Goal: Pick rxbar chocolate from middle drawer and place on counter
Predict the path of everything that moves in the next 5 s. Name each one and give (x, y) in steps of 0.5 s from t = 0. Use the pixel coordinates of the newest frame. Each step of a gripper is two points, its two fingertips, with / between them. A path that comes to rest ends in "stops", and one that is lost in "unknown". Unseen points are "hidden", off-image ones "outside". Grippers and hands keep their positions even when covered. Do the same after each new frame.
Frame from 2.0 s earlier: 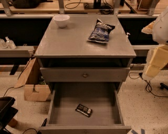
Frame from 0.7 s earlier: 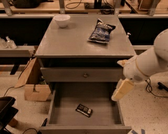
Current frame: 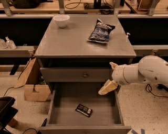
gripper with yellow fingers: (99, 93)/(110, 63) (94, 101)/(105, 72) (90, 108)/(100, 80) (88, 110)/(98, 83) (87, 112)/(96, 86) (86, 114)/(94, 88) (86, 115)/(93, 91) (85, 117)/(93, 93) (84, 120)/(92, 97) (82, 123)/(91, 100) (82, 122)/(90, 100)

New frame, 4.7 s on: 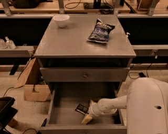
black rxbar chocolate bar: (84, 110) (84, 110) (84, 110) (85, 110) (86, 109) (87, 104) (89, 91) (89, 87) (90, 85) (90, 69) (86, 51)
gripper with yellow fingers: (82, 124)/(91, 100) (81, 121)/(89, 101) (82, 114)/(86, 104) (82, 113)/(86, 105) (83, 112)/(86, 105) (85, 107)/(87, 100) (87, 94)/(89, 86) (88, 90)/(89, 83) (88, 88)/(90, 80) (88, 72)/(91, 64) (84, 54)/(88, 47)

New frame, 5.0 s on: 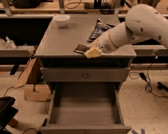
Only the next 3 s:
black rxbar chocolate bar: (86, 51) (77, 41) (71, 37) (68, 37) (64, 37) (63, 40) (64, 44)
gripper with yellow fingers: (84, 54)/(88, 47) (74, 43)/(78, 37) (69, 39)/(73, 33) (65, 39)/(69, 33) (61, 38)/(65, 33) (59, 41)/(66, 33) (56, 46)/(71, 31)

